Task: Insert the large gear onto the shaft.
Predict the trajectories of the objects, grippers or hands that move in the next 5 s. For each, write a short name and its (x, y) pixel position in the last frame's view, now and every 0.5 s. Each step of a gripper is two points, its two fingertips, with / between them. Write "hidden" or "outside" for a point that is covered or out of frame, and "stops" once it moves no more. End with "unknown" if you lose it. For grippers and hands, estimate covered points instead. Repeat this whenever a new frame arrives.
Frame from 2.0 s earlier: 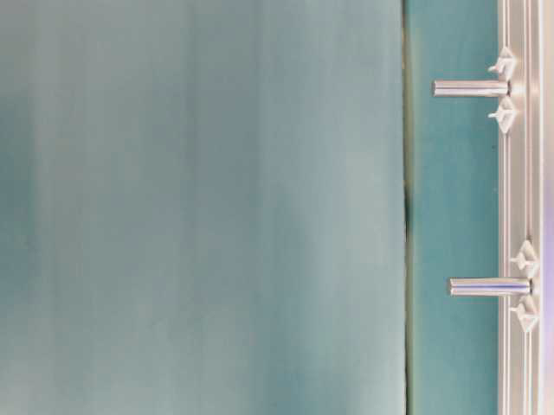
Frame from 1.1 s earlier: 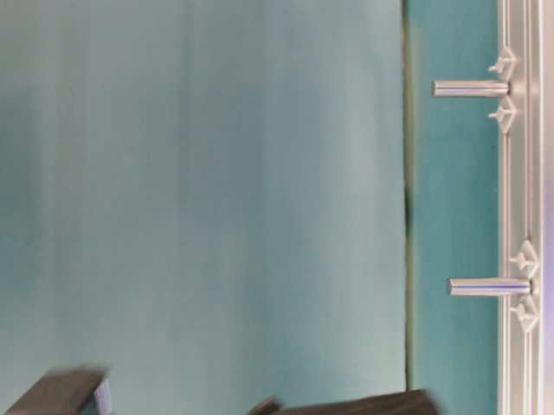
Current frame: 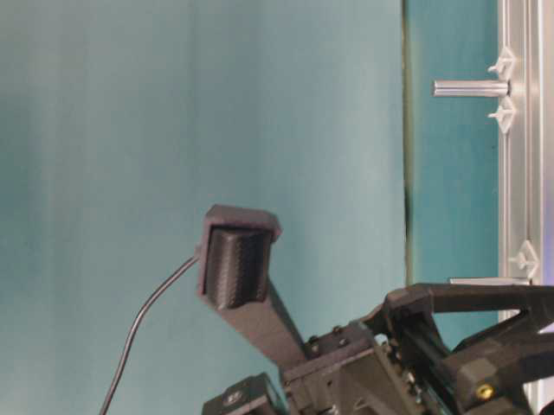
large blue gear: hidden hidden hidden hidden (488, 207) (464, 150) (433, 77) (443, 73) (445, 74) (441, 81) (437, 89)
black robot gripper: outside outside outside outside (486, 230)/(450, 206) (463, 162)/(435, 149) (433, 76)/(416, 77) (440, 70)/(423, 74) (440, 71)/(424, 73) (437, 81)/(421, 81) (435, 92)/(419, 91)

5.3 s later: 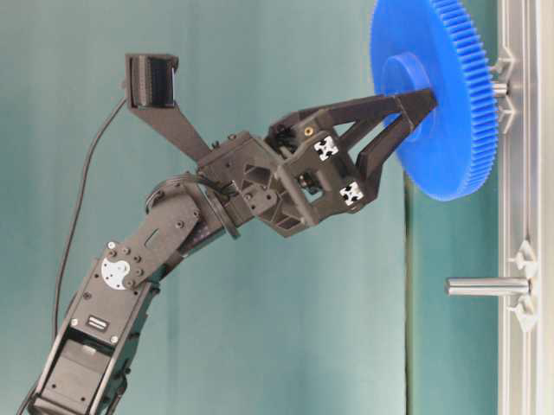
large blue gear: (435, 93) (436, 93) (437, 89) (438, 84) (439, 83) (439, 83) (438, 86) stops
black robot gripper: (435, 99)/(417, 97) (436, 96)/(419, 96) (436, 88)/(421, 89) (436, 82)/(421, 84) (436, 80)/(421, 83) (436, 79)/(421, 82) (429, 78)/(416, 81) (406, 64)/(396, 69) (389, 78)/(384, 80) (390, 85)/(387, 87) (402, 67)/(397, 69)

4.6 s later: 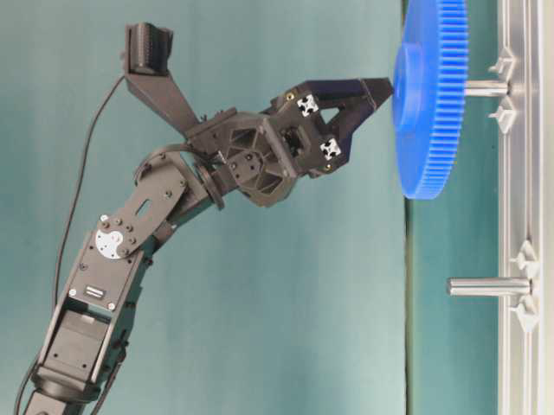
large blue gear: (432, 86) (436, 86) (437, 86) (438, 86) (438, 86) (438, 86) (437, 88) (436, 89) (437, 84) (494, 88) (494, 88)
black robot gripper: (391, 86)/(389, 87) (405, 62)/(400, 64) (408, 68)/(403, 70) (410, 73)/(402, 73) (411, 67)/(403, 68) (396, 65)/(390, 68) (359, 76)/(354, 78) (325, 87)/(321, 88) (404, 52)/(400, 54) (336, 63)/(333, 64) (297, 151)/(294, 151)

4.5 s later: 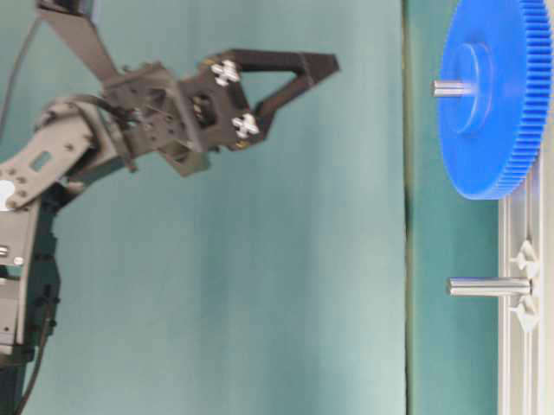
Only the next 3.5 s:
black robot gripper: (337, 62)/(333, 63) (297, 150)/(294, 149) (258, 237)/(255, 236) (233, 303)/(230, 298) (236, 335)/(230, 329) (246, 342)/(239, 335) (261, 344)/(254, 337) (276, 350)/(268, 343)

